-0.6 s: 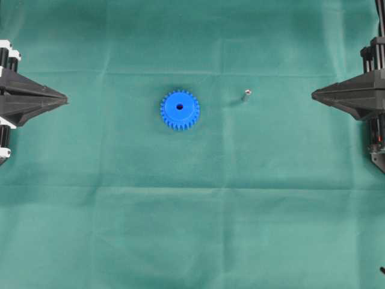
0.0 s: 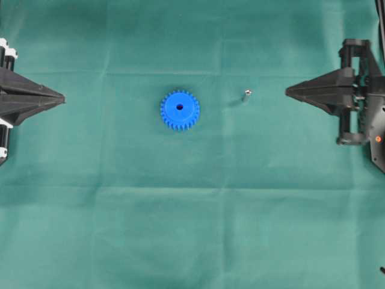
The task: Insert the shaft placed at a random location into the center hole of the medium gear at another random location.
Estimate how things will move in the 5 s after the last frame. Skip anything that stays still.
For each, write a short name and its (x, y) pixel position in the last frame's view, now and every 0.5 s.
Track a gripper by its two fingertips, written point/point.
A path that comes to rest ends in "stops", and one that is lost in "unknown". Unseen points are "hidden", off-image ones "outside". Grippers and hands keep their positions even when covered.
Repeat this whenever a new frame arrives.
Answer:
small metal shaft: (247, 96) (247, 96) (247, 96) (247, 96) (247, 96) (246, 91) (247, 83) (239, 84) (218, 88) (189, 94) (178, 95)
robot's right gripper: (283, 89)/(283, 89) (251, 98)/(257, 63) (239, 102)/(246, 71) (238, 104)/(245, 76) (243, 95)/(244, 90) (241, 91)/(243, 86) (245, 81)/(246, 76) (244, 81)/(245, 75) (216, 86)/(217, 80) (182, 93)/(183, 88) (171, 93)/(172, 88)

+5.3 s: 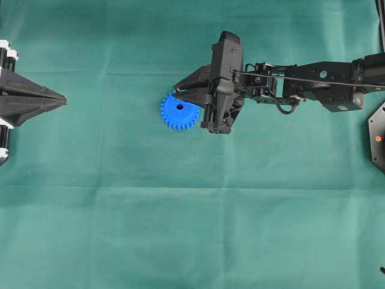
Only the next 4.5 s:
small metal shaft: (177, 95) (178, 97) (178, 100) (179, 104) (180, 107) stops
robot's right gripper: (171, 93)/(172, 88) (171, 93)/(172, 88) (172, 99)/(173, 94) (174, 103)/(174, 98) (174, 106)/(175, 101) (174, 107)/(175, 101) (171, 114)/(175, 83) (174, 104)/(179, 71) (186, 106)/(191, 73) (212, 109)/(216, 75)

